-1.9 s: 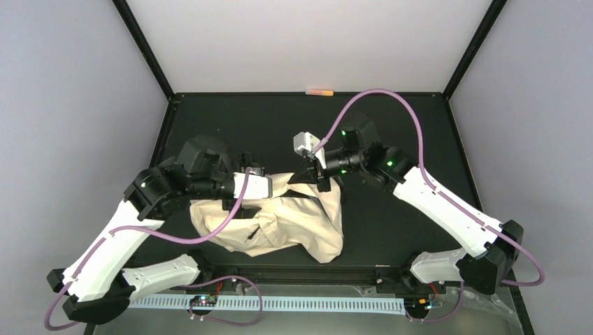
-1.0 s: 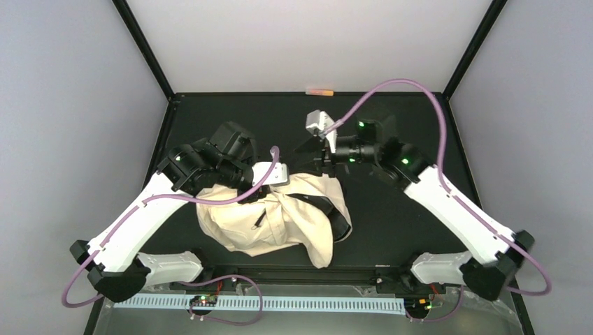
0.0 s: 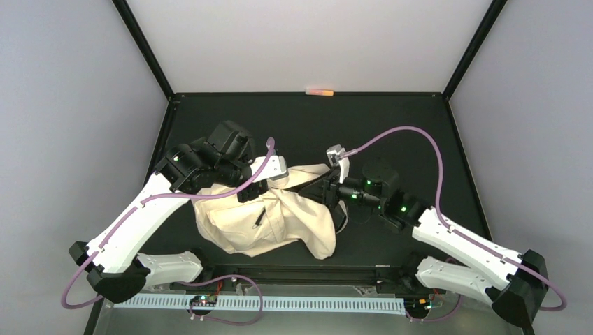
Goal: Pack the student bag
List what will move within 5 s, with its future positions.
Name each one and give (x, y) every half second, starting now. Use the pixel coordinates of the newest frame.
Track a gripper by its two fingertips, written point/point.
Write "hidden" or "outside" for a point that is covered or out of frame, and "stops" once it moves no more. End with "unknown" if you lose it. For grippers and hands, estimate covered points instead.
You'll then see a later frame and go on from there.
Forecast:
cream backpack: (270, 209) (270, 209) (270, 209) (270, 209) (269, 209) (267, 208) (261, 204) (257, 200) (262, 201) (270, 208) (272, 212)
left gripper: (266, 192)/(270, 187) (266, 192)/(270, 187) (266, 192)/(270, 187) (266, 192)/(270, 187) (266, 191)/(269, 187) (265, 191)/(269, 186) (262, 186)/(266, 181) (265, 179)/(267, 162) (288, 179)/(295, 137) (306, 183)/(318, 149) (315, 188)/(326, 166)
right gripper: (285, 189)/(300, 196) (285, 189)/(294, 196) (283, 191)/(295, 200) (282, 193)/(289, 203) (285, 194)/(286, 202) (297, 189)/(298, 197) (320, 190)/(323, 197) (327, 193)/(329, 201) (321, 192)/(322, 199) (323, 197)/(325, 203) (325, 204)/(327, 209)

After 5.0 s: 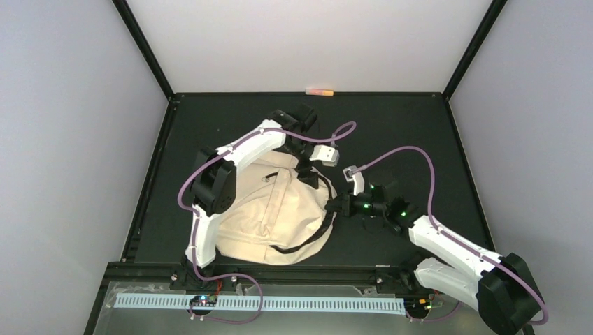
cream backpack: (272, 212) (271, 204) (267, 192) (260, 192) (264, 192) (266, 191) (265, 187) (257, 176) (253, 172) (256, 176) (256, 177)
left gripper: (316, 188)/(326, 167) (307, 166)/(313, 160) (283, 145)/(290, 140) (275, 153)/(281, 147) (299, 147)/(309, 126) (306, 164)/(314, 158) (303, 147)/(309, 142) (277, 127)/(283, 123) (265, 121)/(271, 116) (270, 125)/(277, 119) (270, 127)/(277, 121)
right gripper: (325, 205)/(327, 209) (332, 200)/(333, 205) (335, 191)/(336, 198) (326, 184)/(327, 190) (326, 176)/(327, 182) (328, 181)/(329, 187) (328, 180)/(328, 185) (316, 172)/(317, 178) (308, 170)/(309, 175) (301, 171)/(303, 176) (298, 171)/(300, 176)

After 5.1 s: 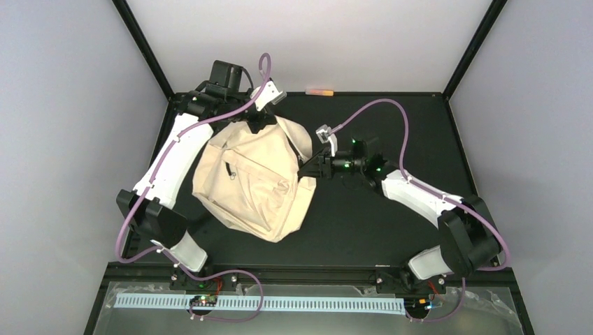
right gripper: (297, 171)/(299, 176) (295, 164)/(297, 169) (300, 167)/(303, 173) (303, 169)/(305, 175) (304, 174)/(306, 179) (307, 176)/(309, 182) (315, 187)/(317, 195) (302, 171)/(306, 177) (289, 147)/(299, 162) (295, 131)/(304, 156) (304, 147)/(308, 168)

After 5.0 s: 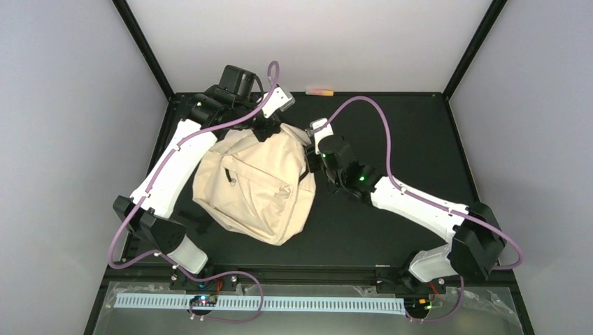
cream backpack: (257, 183) (256, 182) (275, 184) (294, 186) (291, 199) (289, 201) stops
left gripper: (274, 134)/(281, 129) (273, 136)/(280, 130) (274, 146)/(279, 140) (275, 157)/(279, 150) (280, 168)/(282, 136) (288, 158)/(289, 109) (285, 164)/(293, 135) (287, 159)/(292, 151) stops
right gripper: (305, 148)/(309, 169) (305, 151)/(308, 171) (313, 145)/(317, 158) (322, 139)/(326, 145) (312, 162)/(316, 167) (308, 161)/(311, 166) (315, 159)/(314, 170) (324, 157)/(318, 175) (325, 155)/(316, 169) (326, 153)/(322, 163) (326, 152)/(328, 157)

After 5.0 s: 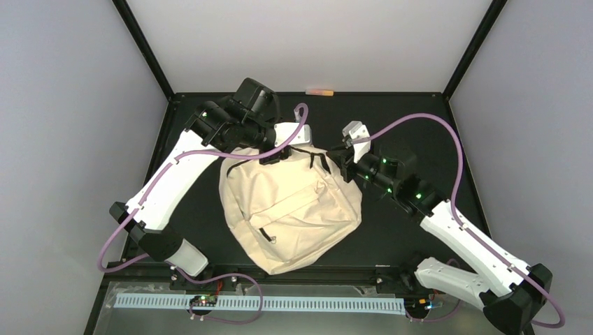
cream backpack: (286, 202) (286, 202) (285, 202) (285, 202) (284, 203) (284, 203) (283, 203) (281, 203) (278, 193) (274, 181) (272, 177)
left gripper: (287, 157)/(291, 151) (288, 158)/(291, 152) (288, 158)/(291, 152) (287, 156)/(291, 150) (286, 155)/(289, 148) (285, 155)/(289, 148) (286, 155)/(289, 149) (285, 154)/(289, 148) (280, 146)/(284, 140) (273, 136)/(278, 131) (263, 129)/(270, 121)
right gripper: (326, 152)/(329, 156) (323, 161)/(327, 166) (323, 164)/(327, 170) (317, 162)/(319, 167) (305, 162)/(305, 167) (309, 159)/(310, 163) (316, 159)/(318, 164) (321, 172)/(323, 177) (324, 180)/(326, 184) (328, 185)/(331, 189) (335, 176)/(338, 182)

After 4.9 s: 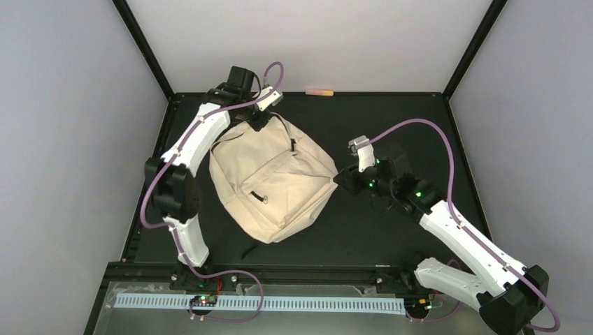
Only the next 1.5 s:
left gripper: (262, 128)/(269, 121) (240, 116)/(248, 100) (203, 118)/(204, 99) (205, 166)/(204, 148)
right gripper: (334, 178)/(336, 182) (354, 165)/(355, 176) (390, 150)/(384, 164) (417, 144)/(408, 159)

